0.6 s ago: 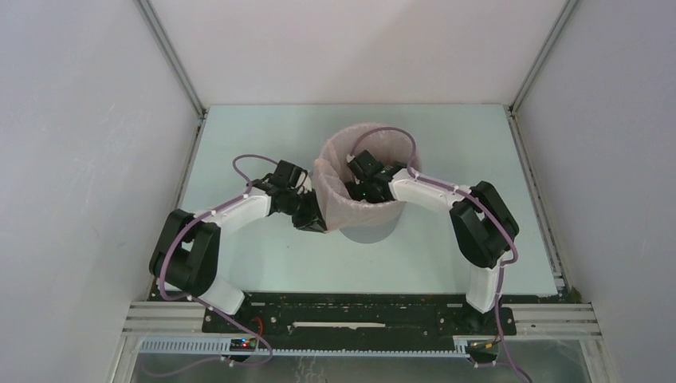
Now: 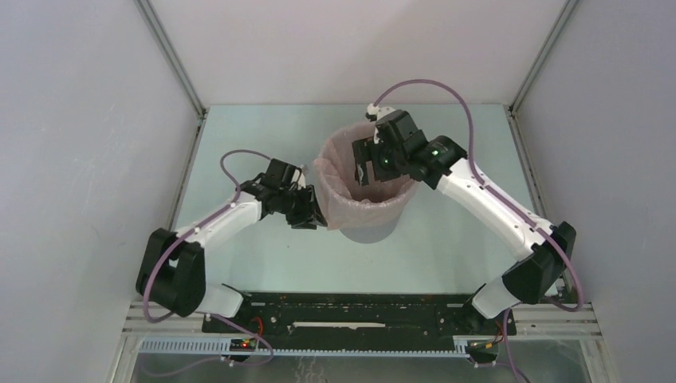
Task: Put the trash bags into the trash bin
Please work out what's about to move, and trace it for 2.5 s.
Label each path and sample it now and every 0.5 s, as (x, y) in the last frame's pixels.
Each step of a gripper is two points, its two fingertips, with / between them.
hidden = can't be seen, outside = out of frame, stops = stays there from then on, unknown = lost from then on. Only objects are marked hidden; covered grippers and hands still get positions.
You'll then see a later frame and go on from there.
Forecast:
grey trash bin lined with pink bag: (368, 182) (368, 182) (373, 183) (421, 196) (475, 216) (475, 216)
robot's left gripper: (317, 227)/(326, 224) (279, 211)/(297, 203) (312, 196)/(320, 177) (378, 199)/(385, 180) (418, 196)/(425, 177) (293, 110)/(305, 94)
robot's right gripper: (359, 176)/(386, 169) (389, 154)/(422, 146) (439, 157)/(472, 152) (455, 166)/(488, 164) (463, 170)/(495, 168) (473, 139)/(505, 139)

